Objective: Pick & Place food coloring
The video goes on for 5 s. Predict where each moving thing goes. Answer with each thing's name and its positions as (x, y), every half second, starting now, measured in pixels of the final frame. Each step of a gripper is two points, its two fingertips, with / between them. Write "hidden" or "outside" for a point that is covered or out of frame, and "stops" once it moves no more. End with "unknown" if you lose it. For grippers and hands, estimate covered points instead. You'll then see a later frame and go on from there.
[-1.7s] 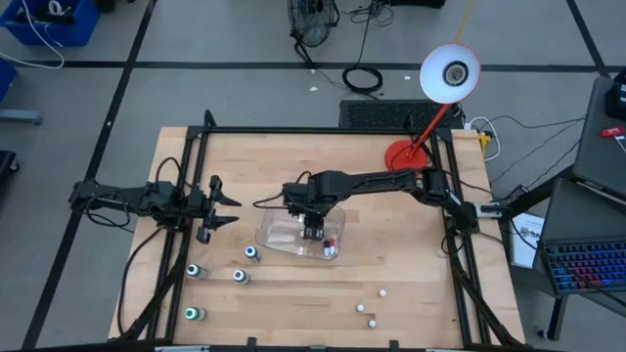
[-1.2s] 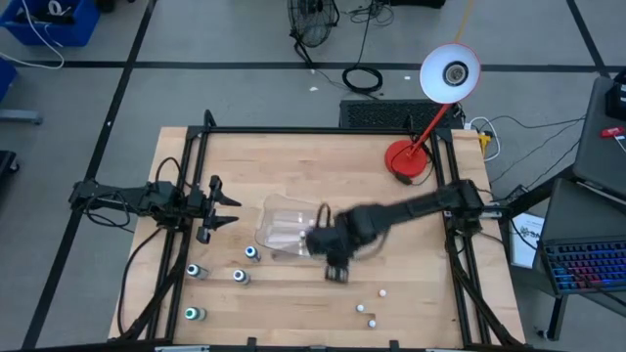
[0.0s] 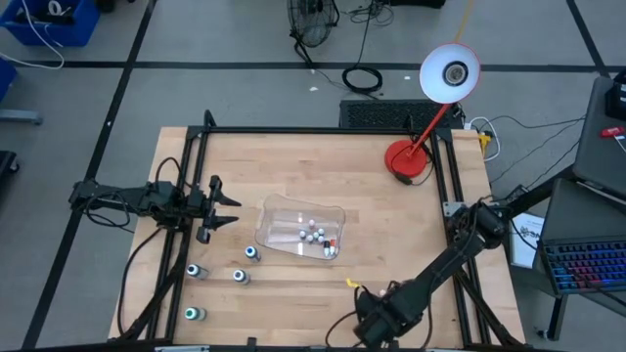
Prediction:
robot's right gripper: (384, 328)/(389, 316) (376, 329)/(379, 317) (377, 328)/(380, 317) (370, 329)/(372, 317) (370, 330)/(372, 318) (370, 330)/(372, 318) (371, 326)/(372, 322) (367, 322)/(366, 318) (312, 248)/(311, 244) (317, 229)/(317, 226) (324, 229)/(324, 226)

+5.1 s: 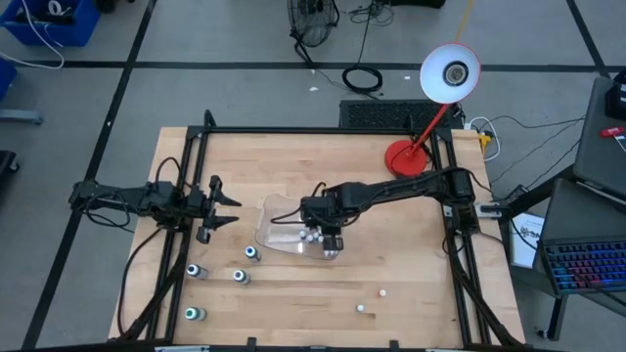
robot's right gripper: (326, 228)/(326, 224) (324, 230)/(323, 226) (328, 233)/(326, 230) (322, 225)/(319, 223) (306, 216)/(303, 214) (314, 221)/(312, 219) (318, 226)/(316, 223) (324, 227)/(321, 224) (324, 228)/(322, 225) (328, 228)/(326, 225) (322, 223)/(320, 220)

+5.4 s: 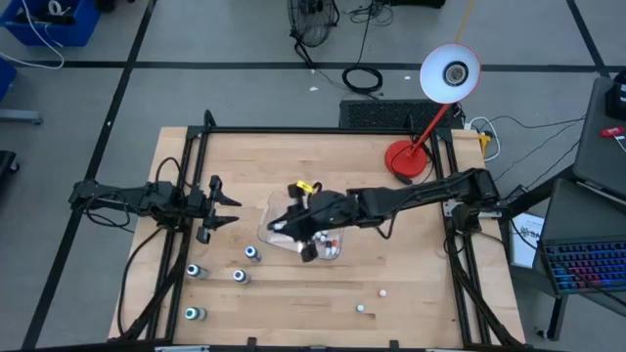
dark food coloring bottle: (278, 226) hidden hidden hidden hidden hidden (306, 227) stops
robot's right gripper: (274, 228)/(273, 224) (252, 234)/(251, 230) (286, 228)/(285, 225) (304, 224)/(303, 221) (308, 226)/(307, 220) (308, 225)/(307, 219) (318, 229)/(319, 222) (382, 292)/(385, 286) (381, 301)/(385, 292) (378, 299)/(381, 290) (342, 302)/(340, 289)

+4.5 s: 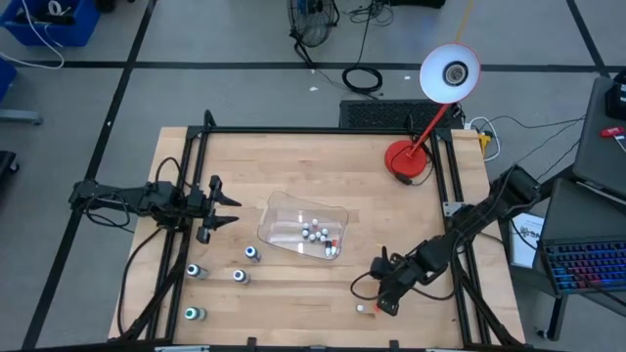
orange food coloring bottle: hidden hidden hidden hidden hidden hidden hidden (364, 278) (337, 252) (328, 216) (329, 208)
robot's left gripper: (242, 206)/(240, 218) (242, 206)/(240, 218) (242, 206)/(240, 218) (242, 206)/(240, 218) (242, 206)/(240, 218) (242, 206)/(240, 218) (242, 206)/(240, 218) (242, 206)/(240, 218) (240, 203)/(237, 216) (233, 196)/(230, 209) (244, 166)/(248, 178)
robot's right gripper: (378, 299)/(381, 290) (342, 302)/(340, 289) (333, 339)/(328, 325) (364, 319)/(363, 306) (379, 312)/(378, 301) (379, 310)/(378, 298) (376, 300)/(375, 298) (364, 278)/(364, 276) (335, 255)/(335, 252) (325, 219)/(325, 216) (328, 208)/(328, 204)

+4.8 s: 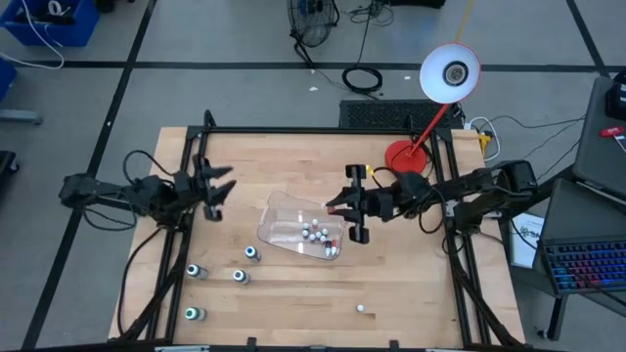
orange food coloring bottle: (330, 208) (329, 206) (328, 204) (328, 203) (328, 204) (328, 204) (328, 204) (309, 189) (299, 191) (298, 198) (298, 199)
robot's left gripper: (234, 169)/(237, 181) (291, 175)/(293, 189) (314, 196)/(314, 211) (323, 193)/(321, 208) (326, 194)/(323, 210) (326, 196)/(322, 212) (328, 198)/(326, 207) (315, 187)/(315, 191) (295, 184)/(295, 188) (299, 196)/(299, 200) (299, 197)/(299, 202)
robot's right gripper: (327, 209)/(327, 205) (327, 201)/(327, 197) (328, 204)/(327, 200) (328, 203)/(328, 200) (329, 205)/(328, 201) (327, 206)/(327, 202) (328, 205)/(327, 202) (329, 211)/(326, 198) (306, 198)/(306, 188) (305, 194)/(305, 185) (301, 199)/(301, 190)

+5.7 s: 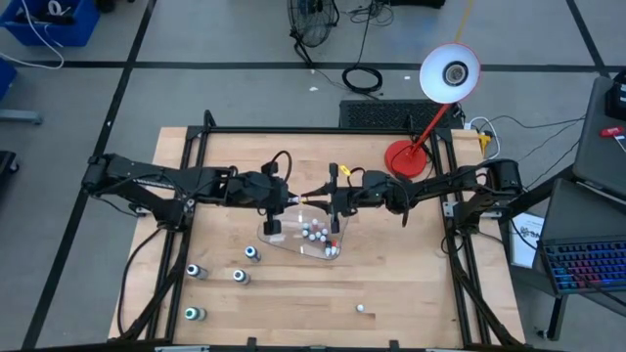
orange food coloring bottle: (298, 199) (305, 185) (317, 180) (320, 182) (320, 183) (319, 184) (319, 184) (317, 184) hidden hidden hidden
robot's left gripper: (298, 198)/(299, 202) (297, 193)/(298, 205) (313, 171)/(314, 185) (322, 174)/(322, 188) (323, 177)/(323, 191) (319, 174)/(320, 188) (319, 174)/(320, 188) (320, 180)/(320, 185) (291, 189)/(292, 193) (287, 212)/(288, 215) (288, 225)/(288, 228)
robot's right gripper: (301, 198)/(301, 195) (305, 186)/(305, 183) (324, 181)/(324, 178) (324, 181)/(324, 178) (323, 182)/(323, 179) (322, 182)/(322, 179) (322, 183)/(322, 179) (322, 183)/(322, 180) (321, 193)/(322, 176) stops

